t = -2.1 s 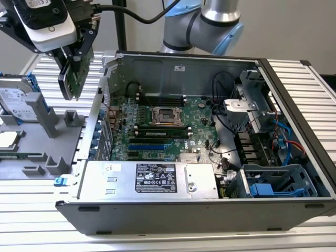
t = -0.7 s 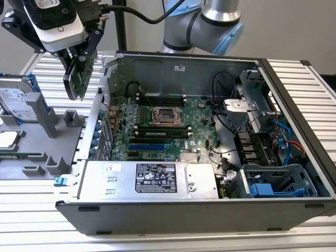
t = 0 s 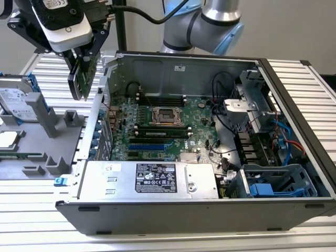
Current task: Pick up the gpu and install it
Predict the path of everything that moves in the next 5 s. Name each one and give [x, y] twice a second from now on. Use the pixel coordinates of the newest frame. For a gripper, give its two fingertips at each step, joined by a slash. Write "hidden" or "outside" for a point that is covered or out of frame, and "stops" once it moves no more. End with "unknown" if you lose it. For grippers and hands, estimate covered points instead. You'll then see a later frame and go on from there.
green and black graphics card: [84, 74] [91, 74] [97, 75] [101, 75] [105, 75] [109, 75] [112, 75] [116, 75] [119, 75] [123, 75] [126, 76]
gripper: [80, 66]/[80, 66] [88, 66]/[88, 66] [93, 66]/[93, 66] [98, 66]/[98, 66] [103, 67]/[103, 67] [107, 67]/[107, 67] [111, 67]/[111, 67] [115, 67]/[115, 67] [119, 67]/[119, 67] [122, 67]/[122, 67] [126, 67]/[126, 67]

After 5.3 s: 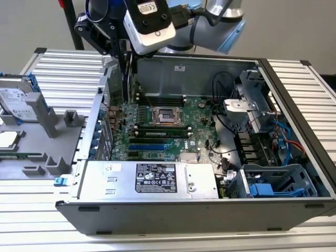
green and black graphics card: [129, 76] [132, 76] [136, 76] [139, 76] [143, 76] [145, 76] [148, 76] [152, 76] [155, 76] [156, 76] [158, 76]
gripper: [128, 68]/[128, 68] [132, 68]/[132, 68] [136, 68]/[136, 68] [140, 68]/[140, 68] [143, 68]/[143, 68] [145, 68]/[145, 68] [148, 68]/[148, 68] [151, 69]/[151, 69] [155, 69]/[155, 69] [157, 69]/[157, 69] [158, 69]/[158, 69]

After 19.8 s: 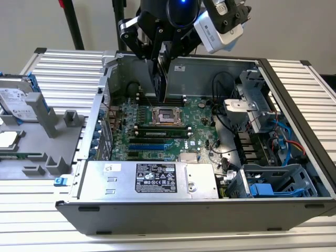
green and black graphics card: [160, 76] [160, 76] [160, 76] [160, 76] [160, 76] [160, 76] [161, 76] [164, 76] [167, 76] stops
gripper: [158, 69]/[158, 69] [158, 69]/[158, 69] [158, 69]/[158, 69] [158, 69]/[158, 69] [158, 69]/[158, 69] [158, 69]/[158, 69] [159, 69]/[159, 69] [162, 69]/[162, 69] [166, 70]/[166, 70] stops

